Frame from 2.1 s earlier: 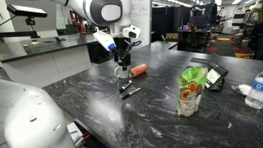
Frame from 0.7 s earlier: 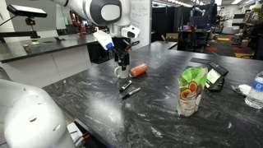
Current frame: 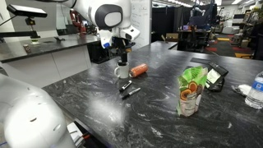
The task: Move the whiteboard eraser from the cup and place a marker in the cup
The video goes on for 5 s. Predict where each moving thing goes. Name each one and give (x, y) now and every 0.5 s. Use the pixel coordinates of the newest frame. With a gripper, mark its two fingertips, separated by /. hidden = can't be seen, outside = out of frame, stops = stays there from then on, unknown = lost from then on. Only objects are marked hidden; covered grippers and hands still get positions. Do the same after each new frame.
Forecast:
black whiteboard eraser: (123, 69) (123, 69) (123, 69) (123, 67) (123, 66) (123, 63) (126, 53) (134, 49) (145, 54) (152, 69) (153, 82)
gripper: (124, 65)/(121, 56) (124, 66)/(122, 57) (123, 65)/(122, 56) (123, 65)/(122, 59) (123, 63)/(123, 60) (122, 58)/(122, 56) (125, 49)/(124, 46) (131, 40)/(131, 37) (143, 51)/(143, 47) (150, 66)/(151, 62) (147, 74)/(150, 65)

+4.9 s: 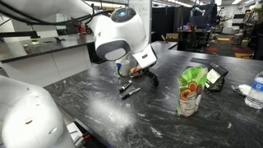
black whiteboard eraser: (153, 79) (152, 89) stops
gripper: (149, 73)/(151, 66) (138, 74)/(141, 61) (125, 76)/(127, 67) (129, 75)/(127, 68) (133, 79)/(125, 74) (131, 82)/(120, 79) (132, 85)/(120, 82) (133, 84)/(122, 80) (133, 86)/(122, 82) (131, 86)/(123, 82) (129, 85)/(126, 84)

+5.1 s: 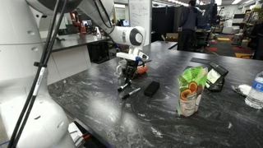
thick black and white marker: (125, 86) (125, 85) (123, 79) (122, 67) (122, 62) (123, 58) (125, 57) (126, 61) (125, 66) stops
gripper: (128, 85)/(126, 84) (129, 84)/(127, 83) (128, 77)/(126, 76) (127, 63)/(125, 63) (126, 58)/(124, 58) (127, 53)/(125, 53) (128, 51)/(126, 50) (130, 56)/(128, 55) (133, 58)/(127, 56) (130, 58)/(123, 55) (129, 64)/(124, 60)

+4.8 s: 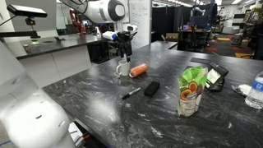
thin gray marker with black cap: (131, 93) (131, 93) (131, 93) (131, 93) (131, 93) (131, 93) (131, 93) (132, 94) (131, 94) (126, 89) (123, 75)
gripper: (129, 61)/(123, 57) (131, 68)/(127, 63) (130, 79)/(127, 74) (134, 88)/(127, 83) (139, 88)/(129, 82) (140, 90)/(130, 84) (142, 93)/(133, 87) (142, 93)/(137, 90) (140, 92)/(139, 91) (135, 86)/(134, 85) (131, 71)/(130, 70)

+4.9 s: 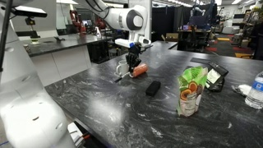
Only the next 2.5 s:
thin gray marker with black cap: (123, 76) (122, 68) (123, 61) (125, 57) (127, 58) (129, 58)
gripper: (131, 72)/(131, 72) (130, 61)/(129, 61) (128, 54)/(127, 53) (130, 47)/(129, 47) (131, 49)/(130, 49) (132, 53)/(131, 52)

